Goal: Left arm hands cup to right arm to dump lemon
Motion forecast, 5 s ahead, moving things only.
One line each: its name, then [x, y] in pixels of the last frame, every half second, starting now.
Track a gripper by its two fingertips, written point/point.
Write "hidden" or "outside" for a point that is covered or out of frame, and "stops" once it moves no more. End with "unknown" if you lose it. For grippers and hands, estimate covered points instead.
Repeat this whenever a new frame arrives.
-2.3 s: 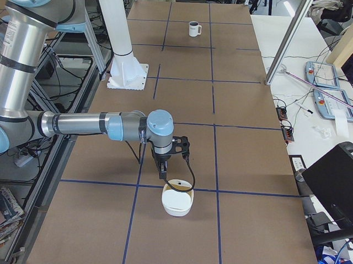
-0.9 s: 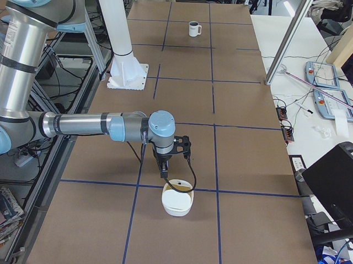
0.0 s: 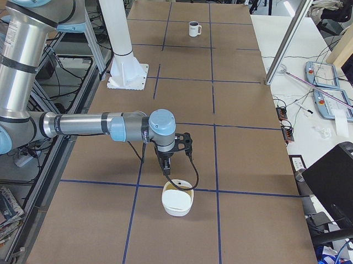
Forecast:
white mug: [194, 29] [194, 29] [194, 29] [195, 29] [197, 29] [199, 30] [201, 33] [203, 40] [202, 45] [201, 50] [199, 54]
robot's left gripper: [194, 2]/[191, 6] [194, 8]/[193, 13] [195, 15]/[194, 19] [194, 20]/[193, 25] [194, 25]/[193, 28] [195, 27]/[195, 27] [202, 28]/[202, 28] [202, 36]/[202, 36] [201, 40]/[202, 40] [202, 46]/[202, 46] [194, 50]/[194, 51]
robot's right gripper: [165, 153]/[167, 171] [165, 151]/[167, 170] [165, 150]/[167, 169] [166, 150]/[169, 168] [167, 149]/[169, 168] [169, 144]/[173, 162] [184, 122]/[189, 138] [192, 97]/[197, 111] [190, 76]/[196, 87] [182, 59]/[188, 68] [183, 54]/[189, 61]

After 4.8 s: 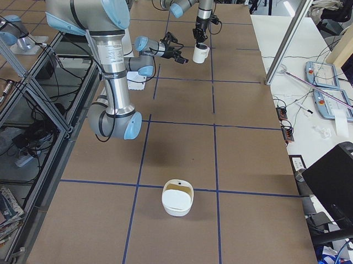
white mug: [201, 53] [196, 54] [192, 55] [191, 54] [190, 54] [190, 55] [190, 57] [189, 67] [187, 84] [185, 104] [178, 130]
robot's left gripper: [197, 49]/[197, 49] [190, 51]/[191, 51] [188, 50]/[189, 50] [188, 49]/[188, 49] [186, 49]/[186, 49] [185, 48]/[186, 50] [181, 40]/[187, 44] stops
robot's right gripper: [182, 54]/[188, 61] [184, 54]/[190, 60] [184, 54]/[190, 60] [185, 54]/[191, 60] [186, 55]/[191, 60] [186, 55]/[191, 61] [186, 56]/[191, 61] [186, 65]/[190, 72] [185, 81]/[189, 91] [183, 101]/[186, 114] [177, 124]/[180, 139]

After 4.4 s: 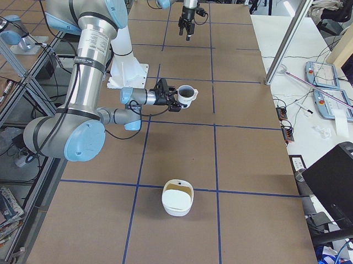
white mug: [186, 96] [180, 123] [173, 150] [170, 161] [169, 163] [170, 164] [170, 165] [170, 167] [169, 169] [171, 170] [172, 170]
yellow-green lemon: hidden hidden [169, 158] [168, 160] hidden hidden hidden hidden hidden hidden [171, 184]
robot's right gripper: [184, 95]/[187, 107] [179, 118]/[182, 132] [171, 142]/[174, 158] [168, 151]/[169, 166] [170, 152]/[169, 164] [171, 156]/[169, 165] [171, 157]/[169, 163] [172, 158]/[169, 160] [172, 164]/[168, 163] [173, 166]/[169, 163] [175, 168]/[171, 162]

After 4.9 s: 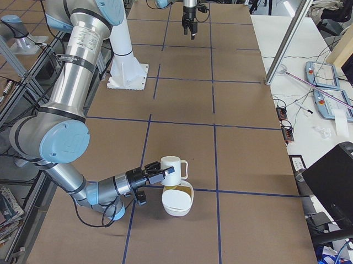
white mug: [172, 171] [175, 166] [179, 160] [186, 149] [199, 128] [212, 107] [217, 87] [215, 74] [211, 64] [211, 62] [211, 60]
robot's left gripper: [186, 37]/[193, 41] [187, 37]/[194, 41] [187, 37]/[194, 41] [187, 36]/[194, 41] [187, 36]/[193, 40] [187, 36]/[193, 40] [190, 35]/[196, 40] [195, 35]/[202, 39] [201, 36]/[207, 42] [205, 40]/[212, 46] [206, 43]/[212, 49]
robot's right gripper: [175, 168]/[171, 162] [175, 170]/[171, 162] [178, 165]/[175, 160] [189, 139]/[186, 142] [201, 113]/[198, 124] [212, 98]/[212, 112] [217, 86]/[219, 98] [210, 71]/[212, 80] [209, 63]/[211, 71] [210, 62]/[211, 69] [210, 61]/[212, 67]

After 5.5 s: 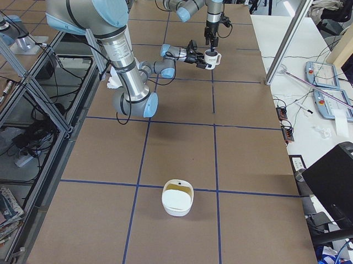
white mug: [211, 59] [211, 59] [211, 59] [211, 58] [212, 58] [214, 52] [208, 45] [199, 37] [192, 29] [190, 26] [192, 26]
robot's left gripper: [207, 47]/[212, 53] [208, 50]/[212, 55] [208, 51]/[211, 55] [209, 53]/[209, 54] [209, 53]/[210, 53] [211, 48]/[211, 48] [207, 39]/[207, 40] [198, 30]/[198, 30] [191, 25]/[191, 26] stops
robot's right gripper: [210, 60]/[212, 66] [210, 59]/[212, 66] [210, 59]/[212, 66] [209, 59]/[211, 66] [208, 62]/[210, 70] [206, 67]/[208, 74] [204, 70]/[207, 76] [201, 85]/[205, 92] [202, 99]/[207, 109] [205, 109]/[210, 121] [205, 111]/[211, 124]

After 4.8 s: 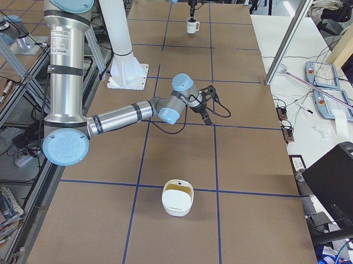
robot's left gripper: [192, 23]/[192, 23] [192, 24]/[192, 24] [193, 25]/[193, 25] [193, 25]/[193, 26] [195, 18]/[194, 22] [198, 3]/[196, 8] outside/[193, 1] outside/[189, 2] stops
robot's right gripper: [205, 111]/[211, 123] [205, 111]/[211, 123] [205, 110]/[211, 123] [205, 109]/[211, 122] [202, 114]/[208, 128] [189, 134]/[194, 150] [179, 152]/[184, 169] [171, 157]/[174, 176] stops

